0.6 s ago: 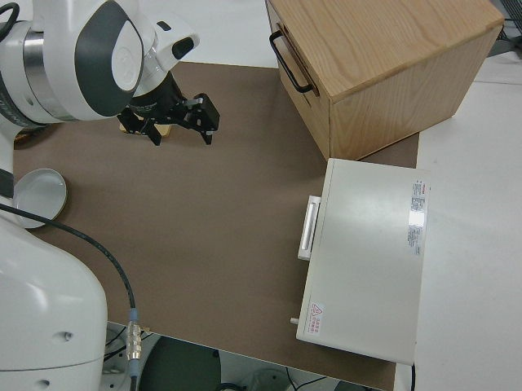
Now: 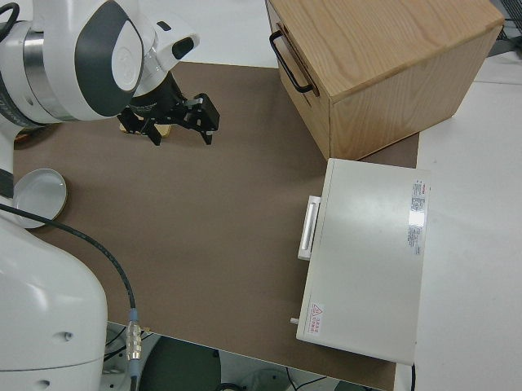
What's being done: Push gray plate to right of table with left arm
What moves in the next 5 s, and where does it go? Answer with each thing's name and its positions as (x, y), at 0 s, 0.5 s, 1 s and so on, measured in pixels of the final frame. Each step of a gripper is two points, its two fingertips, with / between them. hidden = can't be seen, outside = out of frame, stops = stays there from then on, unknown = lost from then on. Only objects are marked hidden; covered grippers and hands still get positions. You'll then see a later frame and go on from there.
gray plate: (39, 198) (39, 198) (39, 198) (39, 198) (39, 198) (39, 198) (38, 199) (43, 201) (50, 203) (74, 208) (99, 212)
left gripper: outside outside outside outside outside (23, 200)/(12, 204) (19, 200)/(14, 203) (23, 201)/(20, 203) (30, 202)/(27, 204) (52, 208)/(49, 210) (77, 214)/(73, 216)

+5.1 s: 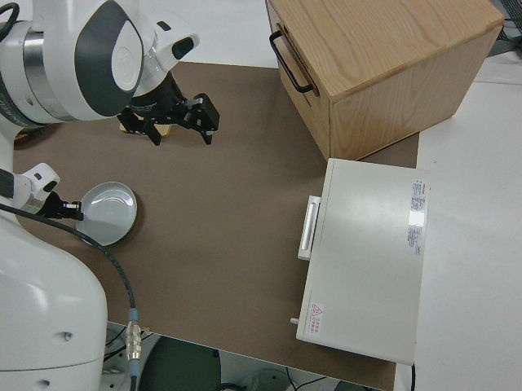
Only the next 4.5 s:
gray plate: (106, 213) (138, 216) (158, 220) (174, 224) (188, 227) stops
left gripper: (83, 216)/(80, 218) (114, 220)/(110, 222) (134, 225)/(130, 227) (151, 230)/(147, 232) (161, 231)/(159, 232) (118, 202)/(131, 203) (76, 174)/(104, 173) (53, 159)/(89, 157) outside outside

